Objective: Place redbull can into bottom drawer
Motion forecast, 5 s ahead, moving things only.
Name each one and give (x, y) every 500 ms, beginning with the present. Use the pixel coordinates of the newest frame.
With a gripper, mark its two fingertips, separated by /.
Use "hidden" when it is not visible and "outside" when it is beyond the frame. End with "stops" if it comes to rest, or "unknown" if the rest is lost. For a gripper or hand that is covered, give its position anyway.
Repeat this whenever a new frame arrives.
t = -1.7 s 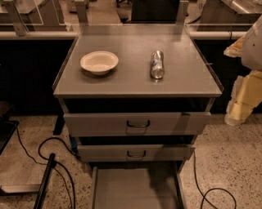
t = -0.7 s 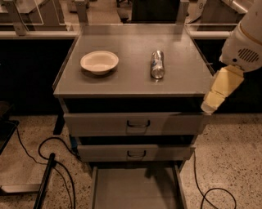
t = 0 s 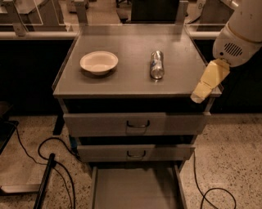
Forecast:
robot gripper with yellow fingers: (195, 100)/(217, 56) (184, 94)/(211, 55) (170, 82)/(205, 53) (163, 79)/(204, 56) (158, 74)/(201, 55) (153, 69)/(198, 54) (148, 64)/(194, 52) (141, 58)/(188, 50) (139, 56)/(186, 49) (141, 56)/(188, 50) (140, 59)/(186, 53)

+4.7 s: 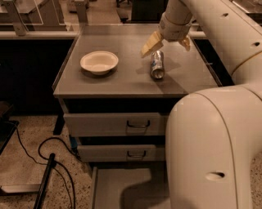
red bull can: (157, 64) (157, 64) (157, 64) (157, 64) (157, 64) (158, 64) (159, 64) (161, 64) (164, 65) (168, 68) (172, 70)
robot gripper with yellow fingers: (142, 56)/(188, 50) (140, 61)/(185, 54) (138, 65)/(182, 58) (137, 69)/(180, 62) (140, 71)/(178, 64) (146, 71)/(171, 66) (151, 70)/(168, 66) (153, 70)/(168, 65) (156, 72)/(172, 67) (161, 74)/(177, 69) (164, 77)/(180, 71)

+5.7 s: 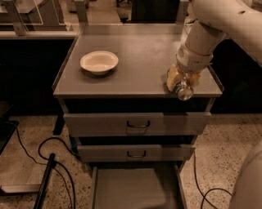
red bull can: (180, 84) (183, 87) (191, 96) (195, 111) (193, 114) (190, 135) (185, 152) (183, 156) (177, 168) (167, 177) (165, 180)
robot gripper with yellow fingers: (170, 90)/(190, 85) (173, 93)/(194, 88) (180, 101)/(202, 98) (182, 116)/(205, 112) (181, 120)/(203, 116) (179, 140)/(201, 138) (174, 156)/(195, 155) (172, 160)/(193, 159) (167, 170)/(187, 171) (158, 178)/(177, 181) (155, 181)/(174, 184)

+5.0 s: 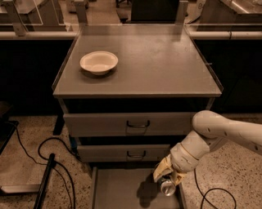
red bull can: (165, 180) (162, 184) (156, 192) (153, 193) (151, 195) (144, 198) (139, 198) stops
robot gripper with yellow fingers: (155, 181)/(174, 184) (152, 185)/(170, 190) (147, 191)/(163, 199) (144, 192)/(159, 201) (142, 193)/(156, 203) (136, 195)/(149, 205) (131, 195)/(142, 206) (129, 197)/(140, 207) (130, 196)/(140, 207) (131, 195)/(139, 207) (131, 193)/(139, 206)

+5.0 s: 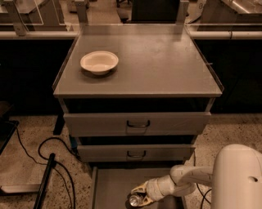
red bull can: (138, 199) (135, 196) (133, 195) (131, 195) (130, 196) (129, 197) (127, 199) stops
robot gripper with yellow fingers: (131, 193)/(139, 206) (130, 190)/(137, 203) (129, 188)/(136, 202) (128, 188)/(134, 201) (127, 188)/(133, 202) (126, 190)/(132, 204) (125, 191)/(131, 205) (127, 193)/(130, 207) stops

